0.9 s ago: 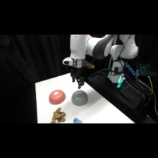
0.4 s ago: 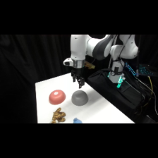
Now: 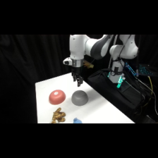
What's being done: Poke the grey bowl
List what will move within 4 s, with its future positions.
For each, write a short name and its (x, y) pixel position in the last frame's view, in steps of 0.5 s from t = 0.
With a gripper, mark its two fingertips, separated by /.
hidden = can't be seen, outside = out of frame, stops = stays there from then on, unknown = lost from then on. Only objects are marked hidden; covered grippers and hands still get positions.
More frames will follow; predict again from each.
robot gripper: (75, 81)/(79, 86) (77, 84)/(78, 85) (79, 87)/(80, 88) (81, 92)/(81, 93) (81, 94)/(81, 94) (80, 92)/(80, 93) (78, 88)/(78, 89) (74, 81)/(77, 84) (72, 76)/(77, 82)

